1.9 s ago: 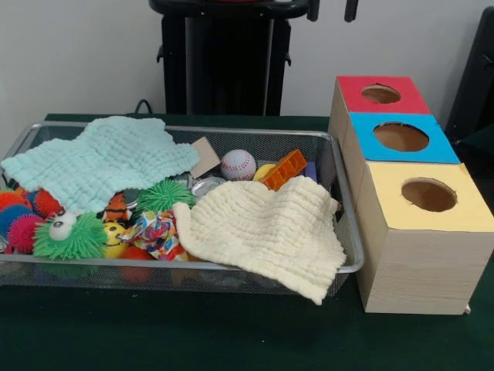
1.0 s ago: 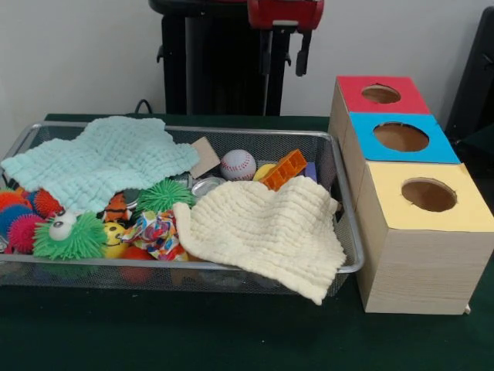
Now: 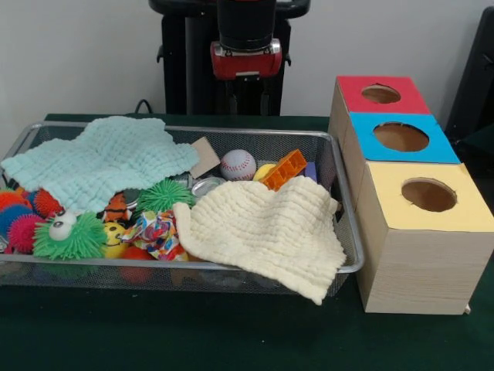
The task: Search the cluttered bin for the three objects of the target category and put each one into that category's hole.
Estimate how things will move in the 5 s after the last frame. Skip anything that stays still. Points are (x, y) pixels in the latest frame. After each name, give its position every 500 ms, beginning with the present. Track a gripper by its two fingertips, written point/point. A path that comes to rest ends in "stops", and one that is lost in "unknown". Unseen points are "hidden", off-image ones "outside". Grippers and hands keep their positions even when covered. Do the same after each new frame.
gripper: (259, 113)/(235, 115) (253, 125)/(229, 128) (240, 133)/(215, 136) (224, 136)/(197, 138) (200, 136)/(172, 137) (162, 148)/(131, 149) (116, 177)/(84, 178) (115, 200)/(85, 201) (126, 201)/(97, 203) (128, 201)/(99, 203) (132, 202)/(104, 204)

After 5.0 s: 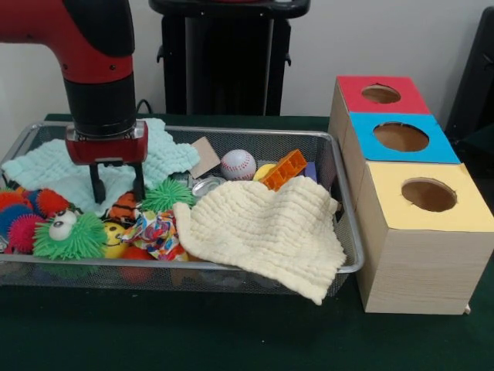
orange striped plush tiger: (123, 206) (132, 206) (144, 204) (153, 201) (156, 198) (145, 199) (138, 200) stops
gripper: (132, 202)/(104, 204) (139, 204)/(110, 207) (152, 203)/(123, 207) (176, 192)/(148, 197) (189, 184)/(160, 190) (187, 180)/(164, 185) (186, 181)/(186, 181) (201, 180)/(201, 180) (192, 186)/(192, 186) (190, 188)/(190, 188) (188, 185)/(188, 185)

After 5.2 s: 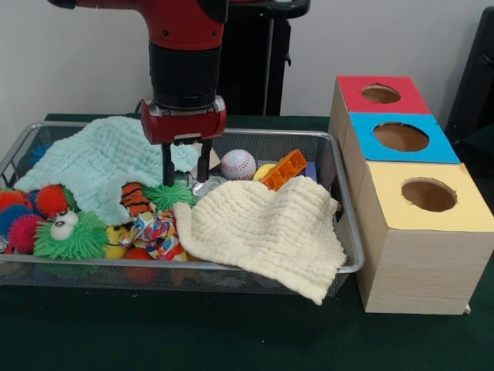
orange striped plush tiger: (137, 200) (137, 200) (137, 200) (134, 201) (128, 205) (116, 204) (113, 197) (123, 166) (168, 119) (236, 63) (322, 30)
gripper: (192, 183)/(176, 185) (187, 180)/(158, 184) (175, 187)/(146, 191) (164, 198)/(135, 202) (141, 207)/(112, 210) (127, 210)/(96, 212) (106, 207)/(106, 207) (111, 178)/(111, 178) (161, 122)/(161, 122) (232, 64)/(232, 64) (326, 29)/(326, 29)

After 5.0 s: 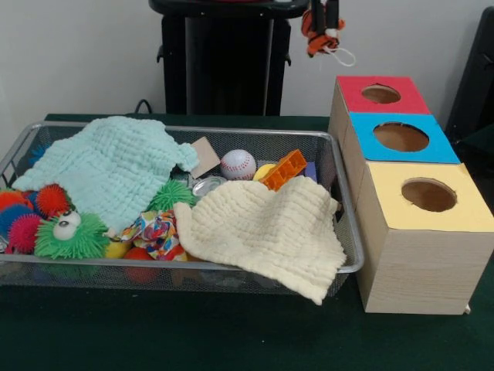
orange striped plush tiger: (322, 30) (382, 13) (389, 25) (369, 61) (354, 75) (354, 78) (364, 68) (377, 63) (381, 63) (383, 66) (385, 66)
gripper: (326, 29)/(326, 29) (392, 10)/(392, 10) (390, 31)/(390, 31) (360, 70)/(360, 70) (341, 85)/(341, 85) (348, 85)/(348, 85) (357, 73)/(357, 73) (370, 67)/(370, 67) (374, 68)/(374, 68) (376, 71)/(376, 71) (378, 71)/(378, 71)

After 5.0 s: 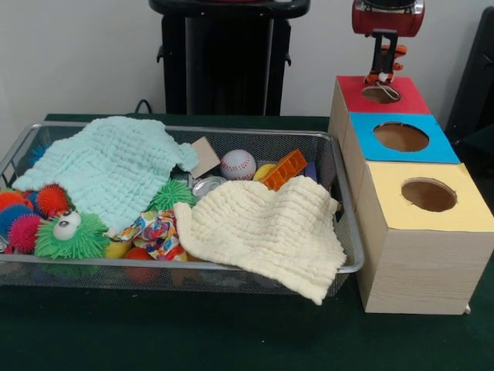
orange striped plush tiger: (385, 66) (388, 64) (389, 68) (386, 74) (379, 81) (376, 85) hidden hidden hidden hidden hidden
gripper: (379, 70)/(379, 70) (382, 69)/(382, 69) (384, 73)/(384, 73) (379, 79)/(379, 79) (380, 85)/(355, 82) (379, 87)/(354, 84) (389, 67)/(361, 64) (390, 33)/(360, 31) (318, 61)/(289, 57) (247, 122)/(220, 117) (261, 146)/(237, 144)

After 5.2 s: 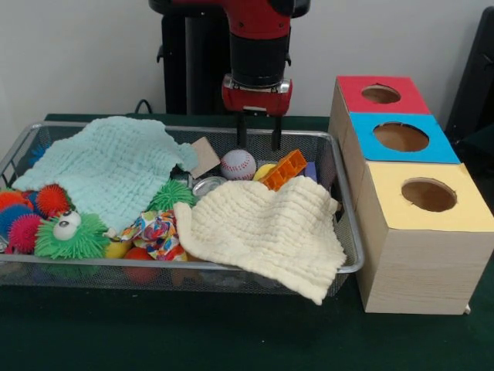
orange plastic block: (282, 172) (285, 175) (283, 181) (283, 187) (282, 187) (281, 183) stops
gripper: (269, 149)/(244, 146) (290, 157)/(266, 156) (283, 165)/(259, 164) (285, 174)/(260, 173) (282, 177)/(257, 177) (272, 160)/(246, 158) (248, 117)/(221, 114) (239, 110)/(211, 106) (208, 134)/(180, 129) (156, 134)/(128, 128) (129, 137)/(100, 130)

